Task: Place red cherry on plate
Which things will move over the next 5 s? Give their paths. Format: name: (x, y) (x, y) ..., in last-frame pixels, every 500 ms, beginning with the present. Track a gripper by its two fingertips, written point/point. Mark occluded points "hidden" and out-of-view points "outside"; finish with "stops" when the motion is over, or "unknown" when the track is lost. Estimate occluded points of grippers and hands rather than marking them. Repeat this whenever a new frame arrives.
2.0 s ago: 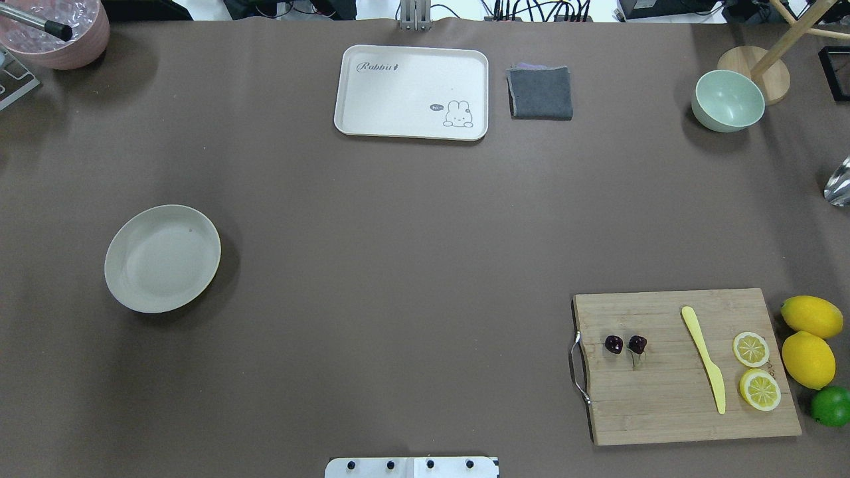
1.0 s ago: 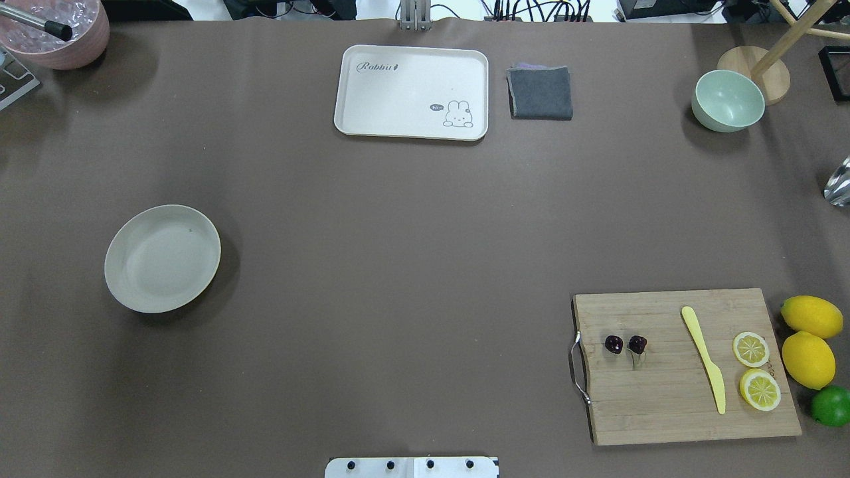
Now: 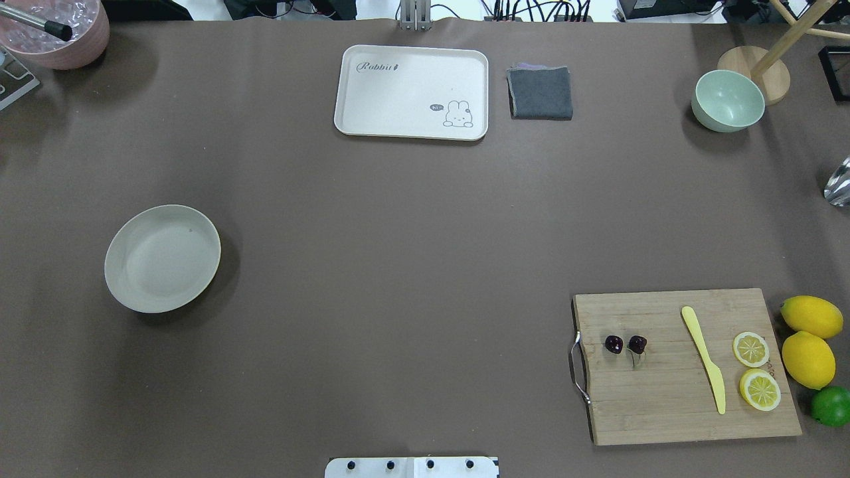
robot's left gripper: outside outside outside outside outside outside outside (19, 186)/(61, 186) (94, 241)/(135, 241) (102, 254)/(137, 255) (124, 259)/(126, 260)

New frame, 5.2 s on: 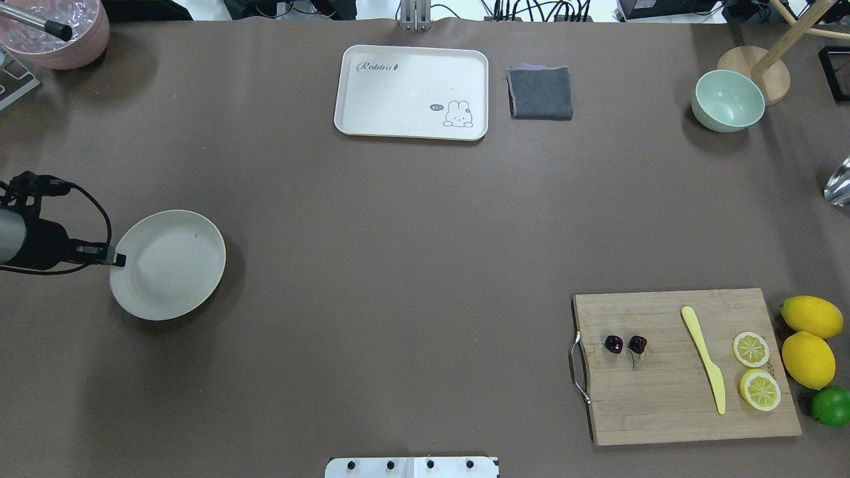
round cream plate: (167, 264) (188, 238) (276, 207) (367, 222) (417, 265) (417, 272) stops
robot's left gripper: (124, 261)/(126, 261) (129, 236)/(131, 236) (216, 198)/(218, 198) (339, 238)/(342, 238) (363, 271)/(367, 271) (340, 261)/(371, 253) (290, 203)/(334, 198) (248, 175)/(293, 176) (236, 170)/(282, 171) stops
robot's right gripper: outside outside outside outside outside outside (811, 166)/outside (719, 218)/(771, 207) (678, 280)/(724, 259) (640, 332)/(682, 303) (629, 354)/(668, 324)

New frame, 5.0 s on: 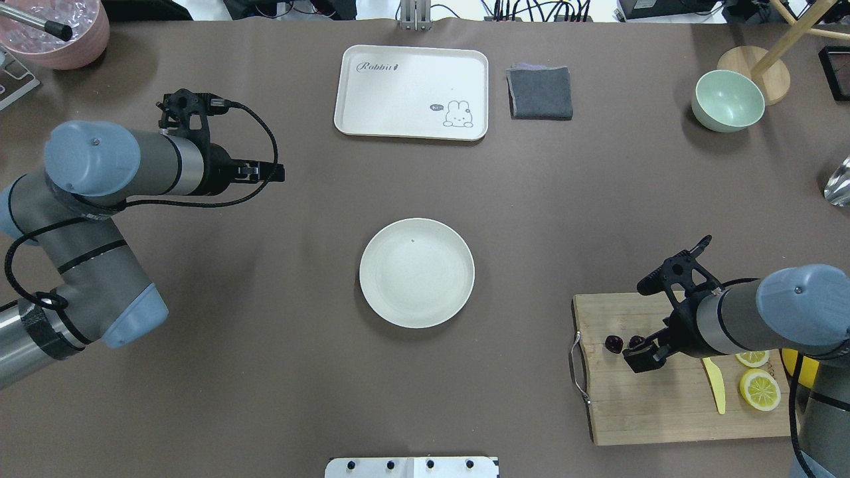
pair of dark red cherries: (626, 347) (626, 347) (628, 338) (627, 322) (538, 288) (450, 278) (433, 284) (422, 291) stops
robot's left gripper: (237, 173)/(282, 174) (238, 175)/(283, 176) (238, 176)/(283, 177) (239, 176)/(284, 177) (237, 177)/(282, 178) (236, 178)/(280, 179) (236, 177)/(281, 179) (236, 177)/(280, 178) (218, 172)/(263, 176) (121, 122)/(170, 128) outside
robot's right gripper: (629, 354)/(667, 325) (627, 358)/(663, 331) (632, 348)/(646, 338) (628, 333)/(641, 326) (547, 303)/(561, 299) (448, 288)/(463, 285) (426, 292)/(440, 290) (419, 297)/(444, 293) (431, 254)/(482, 250) (566, 192)/(618, 185) (756, 165)/(806, 156)

